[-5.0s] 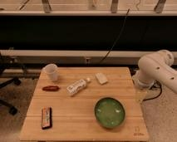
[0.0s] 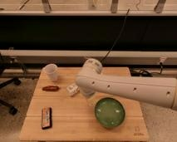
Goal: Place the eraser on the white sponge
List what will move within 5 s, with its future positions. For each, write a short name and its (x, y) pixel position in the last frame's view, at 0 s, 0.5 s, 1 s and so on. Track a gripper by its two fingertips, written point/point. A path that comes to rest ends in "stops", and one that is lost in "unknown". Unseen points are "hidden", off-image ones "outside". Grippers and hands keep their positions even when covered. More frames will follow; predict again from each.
robot's right gripper: (90, 107)/(79, 88) (84, 107)/(73, 90) (78, 107)/(66, 90) (73, 108)/(62, 91) (69, 108)/(59, 91) (66, 109)/(55, 92) (62, 109)/(51, 93) (58, 109)/(47, 93) (57, 109)/(45, 94) (55, 109)/(43, 95) (54, 110)/(41, 97)

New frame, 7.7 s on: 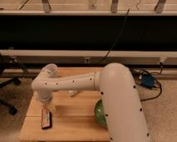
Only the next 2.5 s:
robot's right gripper: (51, 114)/(37, 104) (52, 121)/(36, 111) (52, 123)/(36, 114) (49, 122)/(41, 117) (45, 120)/(44, 119) (47, 118)/(46, 118)

